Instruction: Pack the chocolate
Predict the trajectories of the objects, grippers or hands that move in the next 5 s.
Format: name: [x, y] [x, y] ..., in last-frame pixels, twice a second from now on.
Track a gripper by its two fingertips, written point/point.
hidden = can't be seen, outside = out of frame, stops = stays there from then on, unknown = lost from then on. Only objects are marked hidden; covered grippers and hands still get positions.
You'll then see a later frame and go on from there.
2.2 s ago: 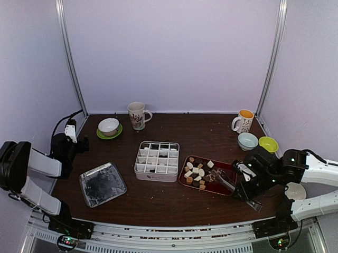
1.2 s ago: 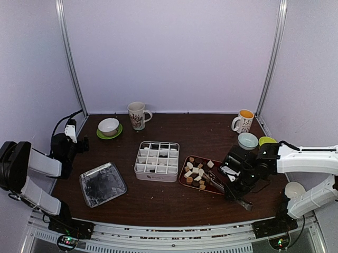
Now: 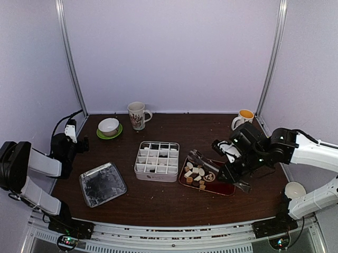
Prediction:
metal tongs: [218, 170] [199, 172] [190, 175] [188, 173] [192, 168] [207, 168] [224, 174] [231, 179] [233, 181] [234, 183] [235, 185]
brown chocolate piece: [193, 155] [173, 162] [165, 168] hidden hidden hidden hidden hidden hidden hidden hidden
robot's right gripper: [217, 178]/[221, 175] [199, 181]/[203, 177] [191, 184]/[195, 180] [189, 182]/[195, 176] [190, 176]/[196, 171] [207, 173]/[214, 168] [222, 179]/[229, 175] [230, 187]/[237, 184] [231, 189]/[238, 186] [233, 191]/[240, 188] [234, 193]/[241, 189]

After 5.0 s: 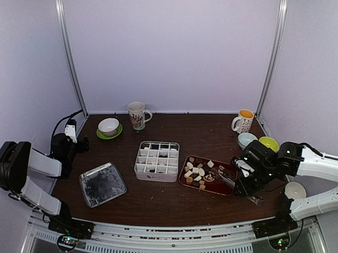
metal tongs: [236, 185] [231, 184] [226, 181] [223, 176] [224, 172] [219, 166] [209, 165] [206, 167] [206, 163] [204, 155] [200, 158]
dark chocolate piece: [206, 169] [206, 169] [206, 168] [206, 166] [206, 161] [199, 153] [186, 151] [181, 154] [181, 150] [180, 143] [176, 149]
robot's left gripper: [69, 134]/[87, 135] [69, 134]/[87, 135] [69, 134]/[87, 135] [69, 134]/[87, 135] [69, 134]/[87, 135] [69, 134]/[87, 135] [69, 134]/[87, 135] [69, 134]/[87, 135] [60, 129]/[79, 123] [98, 147]/[112, 145] [130, 154]/[140, 154]
robot's right gripper: [234, 193]/[241, 190] [233, 194]/[240, 191] [225, 189]/[232, 185] [222, 184]/[228, 181] [223, 180]/[229, 177] [220, 175]/[225, 172] [207, 173]/[212, 171] [205, 174]/[209, 171] [206, 174]/[210, 171] [203, 162]/[208, 160] [199, 165]/[203, 163]

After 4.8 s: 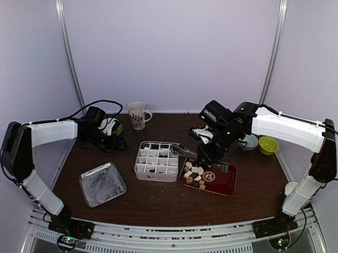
metal tongs: [199, 158] [201, 158] [204, 157] [204, 156] [206, 151] [205, 149] [200, 155] [196, 155] [197, 160] [198, 157] [201, 147]
tin box with white dividers: [157, 161] [157, 161] [157, 161] [155, 160] [148, 150] [145, 150] [153, 163] [152, 169] [152, 169] [154, 170] [158, 172]
dark chocolate piece: [175, 149] [176, 150] [178, 149] [179, 147] [180, 140] [179, 139] [174, 146] [173, 147] [174, 153] [174, 159] [178, 160]
robot's left gripper: [118, 151]/[128, 149] [135, 158]/[144, 158] [137, 154]/[143, 154] [138, 155]/[139, 155] [129, 140]/[130, 140] [127, 138]/[128, 138] [137, 150]/[137, 151] [135, 159]/[141, 160] [134, 159]/[142, 159] [134, 160]/[143, 160] [139, 165]/[149, 162]
robot's right gripper: [198, 164]/[203, 162] [200, 166]/[204, 163] [204, 164]/[208, 161] [204, 163]/[208, 161] [206, 158]/[210, 155] [205, 157]/[209, 154] [199, 163]/[203, 161] [197, 162]/[200, 160] [196, 167]/[202, 164] [196, 166]/[203, 161] [201, 154]/[207, 150]

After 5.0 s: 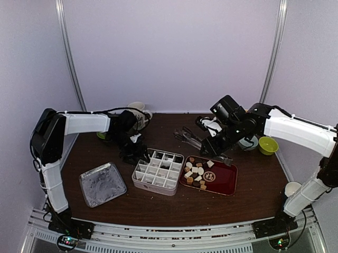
metal tongs: [202, 147] [214, 157] [227, 174] [228, 183] [226, 186] [219, 183] [218, 178] [217, 175] [215, 173] [214, 170] [217, 173]
white chocolate piece: [198, 178] [198, 178] [198, 178] [198, 178] [198, 178] [195, 175] [195, 171] hidden hidden hidden hidden
robot's left gripper: [137, 164]/[149, 161] [109, 133]/[126, 133] [74, 126]/[94, 127] [66, 134]/[84, 134] [66, 134]/[84, 134] stops
robot's right gripper: [201, 154]/[208, 150] [210, 162]/[217, 159] [227, 183]/[234, 179] [227, 192]/[234, 189] [223, 194]/[229, 190] [218, 190]/[223, 187] [215, 180]/[219, 177] [205, 180]/[209, 177] [202, 179]/[209, 175] [203, 172]/[210, 168] [216, 182]/[222, 178]

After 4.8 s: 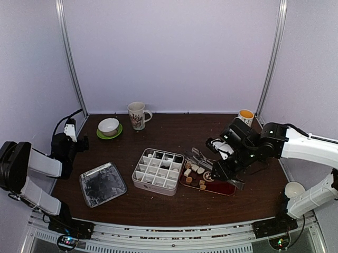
metal tongs: [213, 169] [223, 181] [226, 187] [224, 189] [223, 185] [224, 183] [228, 183] [229, 186] [230, 188] stops
robot's right gripper: [212, 177]/[218, 173] [223, 190]/[230, 185] [226, 196]/[232, 192] [224, 197]/[230, 193] [223, 192]/[228, 188] [224, 189]/[230, 184] [228, 190]/[234, 186] [228, 193]/[235, 189] [229, 197]/[236, 192] stops

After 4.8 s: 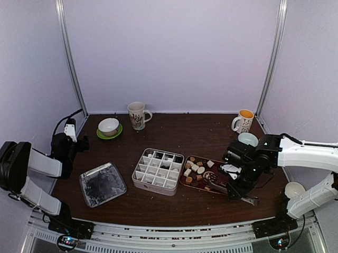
robot's right gripper: [229, 198]/[236, 193] [230, 196]/[237, 191] [232, 197]/[239, 192] [234, 192]/[241, 187] [233, 197]/[240, 191] [234, 199]/[241, 193] [233, 198]/[239, 194] [231, 190]/[236, 186] [231, 193]/[239, 187] [231, 196]/[239, 191] [231, 197]/[238, 192]

